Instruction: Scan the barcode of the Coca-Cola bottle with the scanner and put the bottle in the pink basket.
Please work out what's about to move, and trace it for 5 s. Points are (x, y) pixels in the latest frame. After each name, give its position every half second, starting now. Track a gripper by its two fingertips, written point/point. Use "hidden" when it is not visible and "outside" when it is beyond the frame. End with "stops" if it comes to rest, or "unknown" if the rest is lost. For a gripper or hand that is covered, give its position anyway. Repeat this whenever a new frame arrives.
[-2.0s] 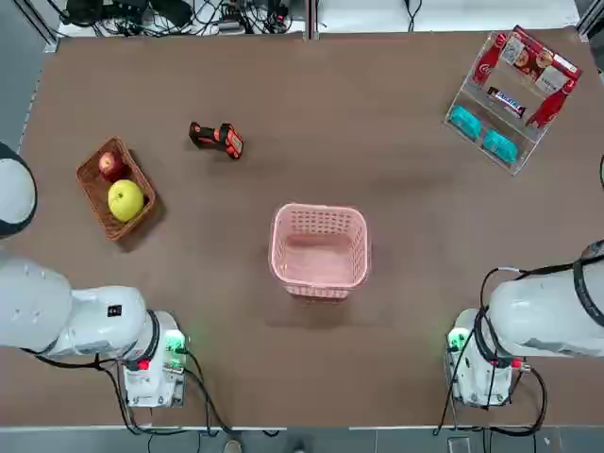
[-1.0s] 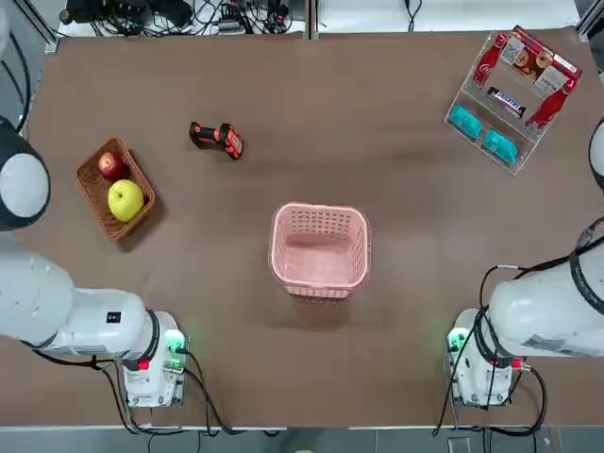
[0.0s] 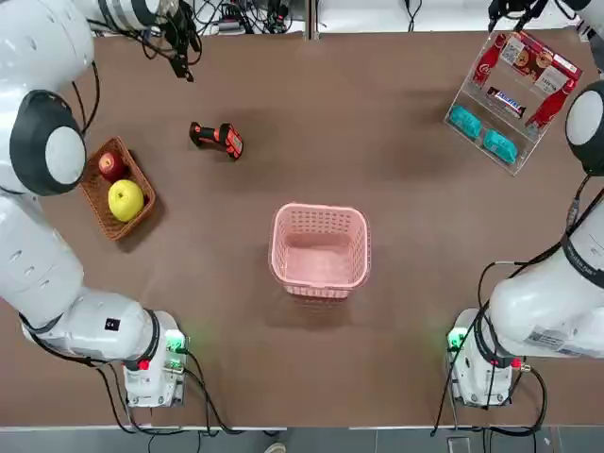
red Coca-Cola bottle: (488, 62) (488, 62) (488, 62) (488, 62) (488, 62) (487, 62) (495, 55) (476, 45) (436, 40) (377, 46) (340, 63)
black and orange barcode scanner: (217, 139) (217, 139) (217, 139) (217, 139) (217, 139) (217, 139) (217, 139) (217, 140) (216, 138) (221, 123) (236, 93)
left gripper: (191, 81)/(199, 53) (209, 101)/(213, 72) (211, 125)/(218, 96) (204, 143)/(214, 115) (203, 149)/(213, 125) (202, 151)/(210, 130) (203, 153)/(210, 132) (205, 152)/(211, 133) (206, 149)/(212, 131) (208, 133)/(217, 115) (220, 107)/(229, 87)
right gripper: (490, 31)/(516, 31) (489, 43)/(512, 44) (490, 45)/(509, 46) (491, 45)/(506, 46) (492, 45)/(504, 47) (493, 44)/(503, 46) (502, 32)/(513, 35) (484, 20)/(495, 22) (444, 14)/(454, 17) (383, 21)/(394, 25) (345, 41)/(356, 44)

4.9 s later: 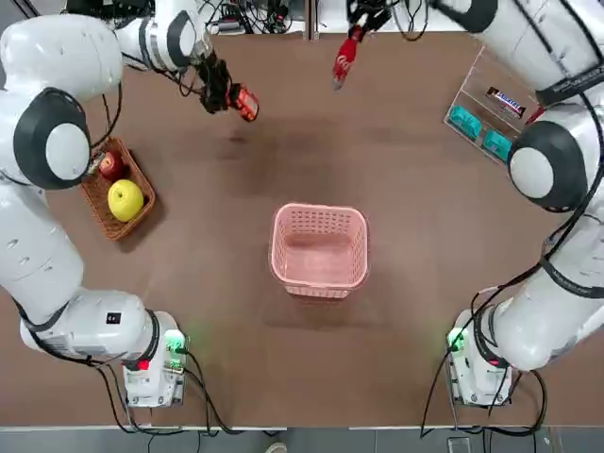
red Coca-Cola bottle: (345, 59) (323, 80) (311, 95) (301, 101) (303, 95) (308, 91) (309, 90) (309, 93) (318, 113) (325, 160) (315, 205)
black and orange barcode scanner: (233, 99) (246, 74) (251, 80) (257, 82) (258, 82) (256, 83) (256, 83) (256, 83) (258, 84) (243, 95) (223, 108)
left gripper: (217, 112)/(226, 93) (230, 92)/(238, 70) (236, 96)/(243, 75) (243, 99)/(249, 77) (243, 101)/(249, 78) (241, 102)/(247, 79) (241, 103)/(246, 79) (241, 104)/(246, 79) (242, 105)/(248, 80) (226, 115)/(234, 93) (210, 123)/(215, 102)
right gripper: (350, 35)/(361, 38) (329, 61)/(339, 65) (320, 75)/(329, 81) (312, 82)/(320, 89) (314, 77)/(321, 85) (318, 72)/(326, 80) (319, 72)/(327, 80) (318, 75)/(327, 83) (327, 89)/(338, 95) (328, 131)/(341, 135) (312, 182)/(325, 183)

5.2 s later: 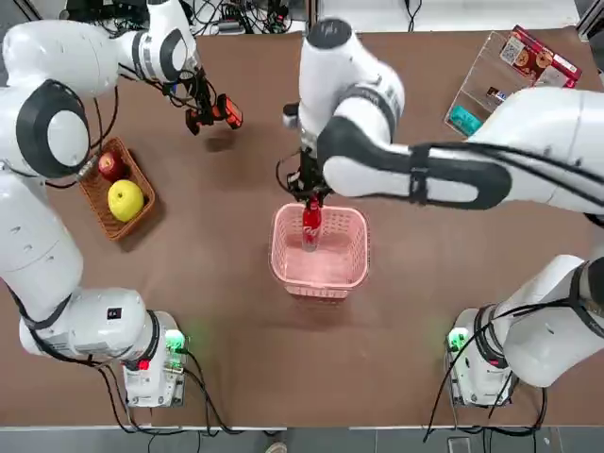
red Coca-Cola bottle: (311, 223) (307, 222) (312, 231) (311, 236) (311, 238) stops
black and orange barcode scanner: (215, 113) (211, 123) (210, 129) (211, 134) stops
left gripper: (204, 126)/(208, 106) (202, 134)/(205, 114) (201, 141)/(204, 122) (202, 144)/(205, 126) (201, 145)/(207, 126) (201, 146)/(208, 126) (198, 143)/(210, 123) (170, 115)/(192, 92) (121, 75)/(149, 53) (85, 53)/(114, 41) (72, 33)/(100, 25)
right gripper: (306, 202)/(319, 203) (301, 205)/(313, 206) (307, 217)/(319, 218) (305, 223)/(319, 224) (313, 183)/(334, 186) (322, 144)/(350, 147) (344, 98)/(377, 103) (414, 41)/(449, 46) (464, 10)/(500, 15) outside outside

